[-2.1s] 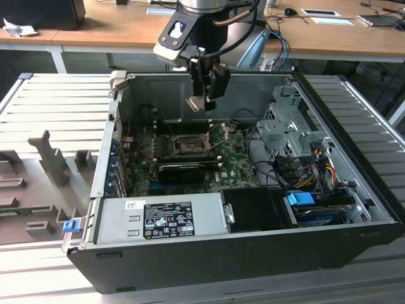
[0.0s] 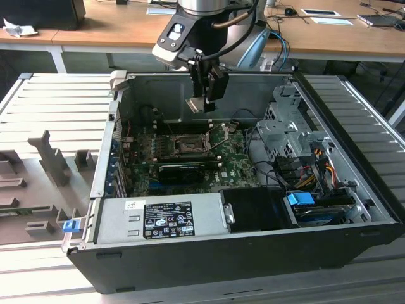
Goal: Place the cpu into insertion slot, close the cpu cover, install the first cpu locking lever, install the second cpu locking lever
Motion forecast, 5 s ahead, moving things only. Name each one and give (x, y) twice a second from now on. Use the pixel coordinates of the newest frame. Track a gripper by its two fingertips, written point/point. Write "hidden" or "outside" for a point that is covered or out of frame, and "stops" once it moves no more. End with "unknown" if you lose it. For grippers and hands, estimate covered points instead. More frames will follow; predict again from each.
CPU chip: (200, 104) (200, 105) (200, 105) (199, 106) (199, 107) (199, 108) (199, 109) (199, 111) (199, 113) (199, 113) (199, 117)
gripper: (210, 115)/(200, 102) (210, 115)/(200, 102) (209, 116)/(201, 103) (209, 117)/(201, 104) (209, 118)/(202, 105) (209, 119)/(202, 106) (208, 121)/(202, 107) (208, 122)/(202, 109) (208, 124)/(202, 111) stops

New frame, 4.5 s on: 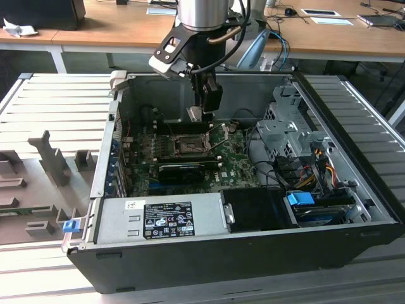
CPU chip: (199, 113) (199, 117) (198, 120) (198, 123) (198, 125) (198, 126) (198, 129) (197, 130) (197, 132) stops
gripper: (208, 125)/(202, 111) (207, 127)/(202, 113) (207, 132)/(202, 118) (207, 135)/(202, 121) (206, 136)/(202, 123) (206, 138)/(202, 124) (206, 139)/(202, 125) (206, 142)/(202, 128) (206, 144)/(202, 130) (206, 145)/(202, 132) (205, 147)/(202, 133)

